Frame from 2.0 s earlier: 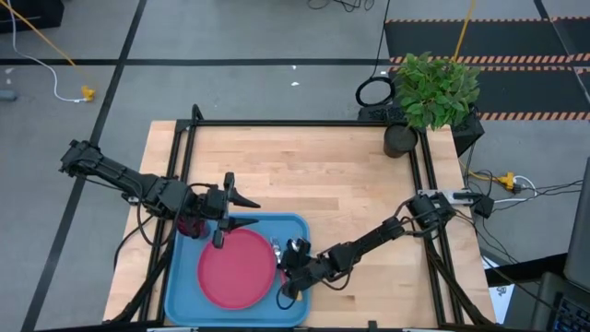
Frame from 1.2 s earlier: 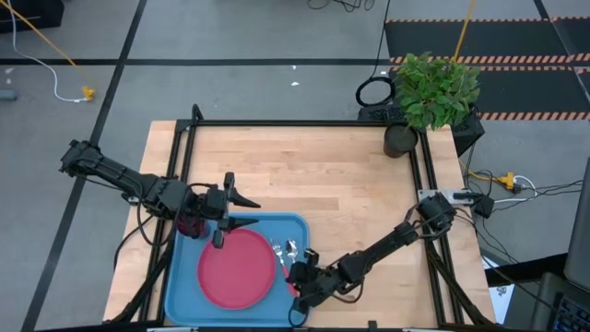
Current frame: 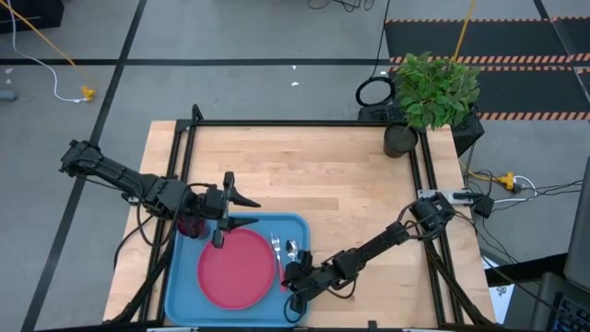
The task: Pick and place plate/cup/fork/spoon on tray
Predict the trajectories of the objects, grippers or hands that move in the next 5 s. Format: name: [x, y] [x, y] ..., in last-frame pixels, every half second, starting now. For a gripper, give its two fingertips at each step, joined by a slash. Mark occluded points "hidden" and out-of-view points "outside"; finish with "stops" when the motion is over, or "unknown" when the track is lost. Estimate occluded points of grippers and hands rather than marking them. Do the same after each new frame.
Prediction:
robot's left gripper: [261, 207]/[259, 220] [261, 207]/[259, 220] [261, 202]/[260, 215] [272, 198]/[274, 209] [273, 214]/[273, 216] [269, 224]/[269, 224] [273, 231]/[273, 231] [284, 236]/[284, 236] [276, 232]/[276, 232] [269, 230]/[269, 230] [273, 235]/[273, 235]
robot's right gripper: [281, 283]/[281, 283] [280, 281]/[280, 281] [305, 254]/[305, 254] [332, 232]/[332, 232] [335, 230]/[335, 230] [336, 231]/[336, 231] [336, 231]/[336, 231] [336, 231]/[336, 231] [336, 233]/[336, 233] [334, 238]/[334, 238] [334, 241]/[334, 241]

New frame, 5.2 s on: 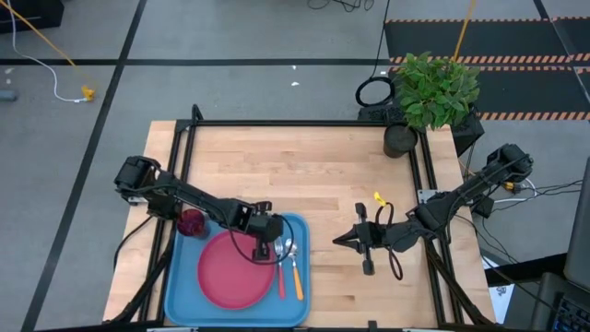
robot's left gripper: [275, 235]/[275, 235] [286, 235]/[286, 235] [289, 233]/[289, 233] [257, 207]/[257, 207] [247, 201]/[247, 201] [248, 198]/[248, 199] [248, 194]/[248, 195] stops
robot's right gripper: [334, 241]/[334, 241] [334, 241]/[334, 241] [334, 241]/[334, 241] [342, 236]/[342, 236] [352, 224]/[352, 224] [361, 215]/[361, 215] [361, 203]/[361, 203] [364, 195]/[364, 195] [372, 193]/[372, 193] stops

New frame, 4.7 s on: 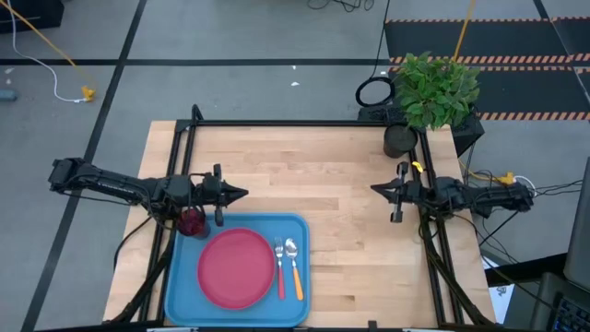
robot's left gripper: [248, 193]/[248, 193] [248, 193]/[248, 194] [248, 195]/[248, 195] [241, 191]/[241, 192] [240, 189]/[240, 190] [240, 195]/[240, 195] [234, 198]/[234, 198] stops

